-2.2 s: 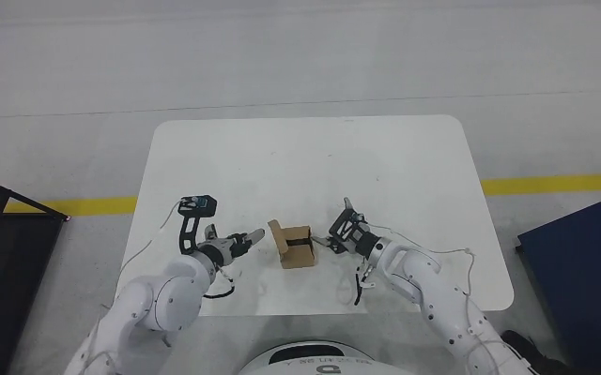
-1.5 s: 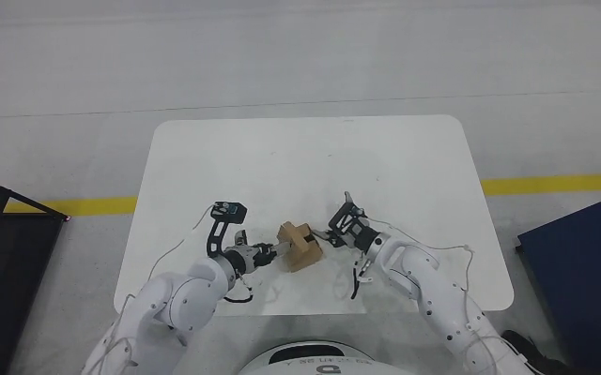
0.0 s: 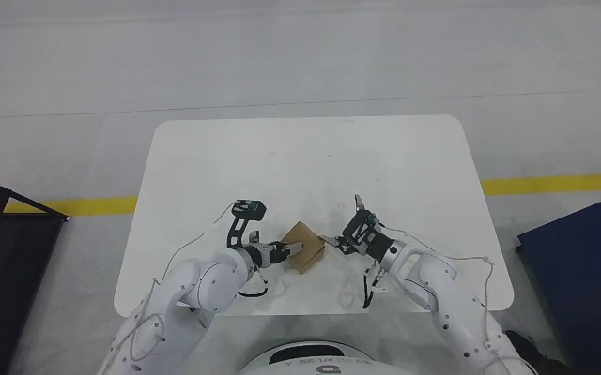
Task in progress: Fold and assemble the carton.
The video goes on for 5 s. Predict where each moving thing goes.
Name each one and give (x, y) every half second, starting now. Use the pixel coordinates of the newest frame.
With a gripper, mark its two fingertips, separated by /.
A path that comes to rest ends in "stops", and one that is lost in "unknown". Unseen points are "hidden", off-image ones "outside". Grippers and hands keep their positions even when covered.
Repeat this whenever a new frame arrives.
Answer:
robot's right gripper: (317, 241)/(351, 197) (317, 243)/(350, 200) (315, 245)/(347, 201) (315, 248)/(345, 204) (318, 242)/(351, 199) (314, 230)/(350, 187) (303, 235)/(335, 189) (305, 237)/(337, 193) (317, 234)/(352, 192) (319, 241)/(354, 199) (315, 246)/(348, 202)

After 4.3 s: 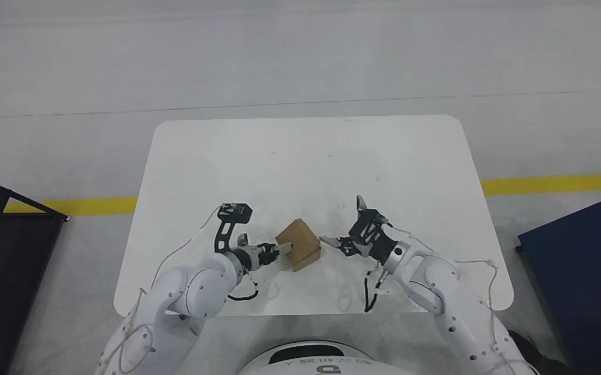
small brown cardboard carton: (299, 245) (298, 246) (296, 248) (295, 248) (294, 247) (291, 249) (285, 251) (285, 249) stops
robot's left gripper: (245, 243)/(293, 246) (246, 243)/(294, 246) (246, 243)/(294, 246) (245, 240)/(293, 241) (251, 239)/(296, 236) (269, 247)/(315, 244) (266, 247)/(315, 247) (271, 244)/(314, 253) (275, 242)/(307, 250) (265, 241)/(323, 252) (261, 236)/(319, 250)
robot's right gripper: (318, 241)/(352, 198) (319, 241)/(354, 198) (313, 248)/(345, 205) (312, 247)/(344, 204) (318, 239)/(353, 199) (311, 253)/(343, 212) (311, 250)/(343, 210) (322, 244)/(356, 206) (321, 243)/(354, 205) (324, 241)/(358, 204) (328, 239)/(363, 202)

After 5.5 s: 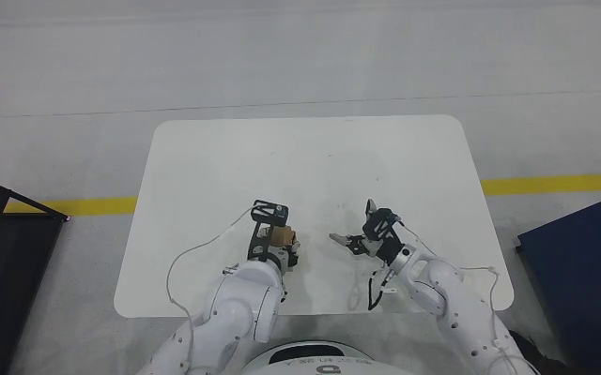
small brown cardboard carton: (279, 247) (285, 250) (290, 251) (292, 248) stops
robot's left gripper: (259, 236)/(303, 247) (277, 241)/(279, 241) (282, 241)/(282, 241) (271, 236)/(293, 240) (246, 230)/(309, 243) (218, 219)/(280, 223) (217, 225)/(275, 229) (226, 236)/(283, 241) (221, 234)/(278, 238) (210, 234)/(266, 236) (222, 243)/(277, 249)
robot's right gripper: (328, 238)/(362, 202) (326, 239)/(360, 202) (325, 241)/(359, 203) (330, 247)/(363, 208) (324, 249)/(357, 210) (314, 251)/(345, 210) (309, 243)/(339, 204) (308, 230)/(339, 191) (315, 241)/(346, 201) (305, 248)/(333, 205) (303, 235)/(332, 193)

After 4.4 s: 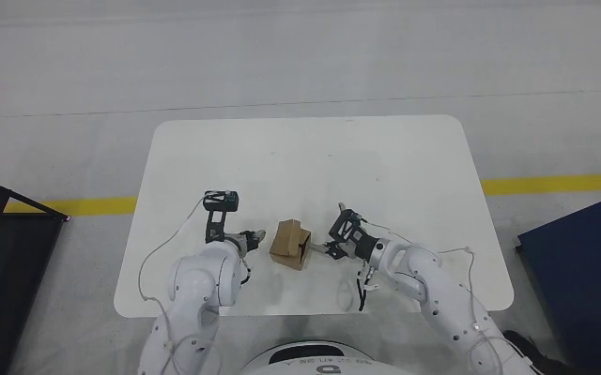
robot's left gripper: (211, 232)/(267, 233) (219, 241)/(274, 245) (231, 248)/(286, 256) (230, 240)/(288, 247) (237, 236)/(293, 244) stops
robot's right gripper: (308, 250)/(336, 207) (303, 237)/(331, 195) (304, 230)/(335, 190) (316, 225)/(350, 187) (319, 228)/(355, 186) (313, 239)/(344, 194) (310, 245)/(338, 199) (308, 244)/(337, 200) (303, 244)/(330, 198) (305, 241)/(333, 197) (302, 226)/(333, 182)

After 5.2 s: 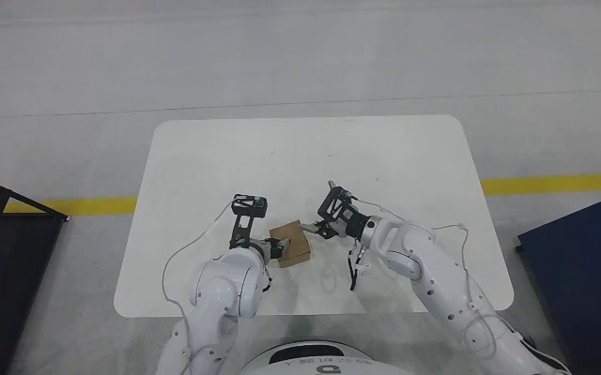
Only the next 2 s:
robot's left gripper: (235, 234)/(291, 242) (235, 235)/(290, 242) (230, 232)/(286, 238) (211, 226)/(271, 227) (168, 209)/(234, 202)
robot's right gripper: (297, 230)/(326, 185) (298, 233)/(326, 190) (306, 221)/(340, 181) (297, 243)/(328, 202) (363, 202)/(413, 174)

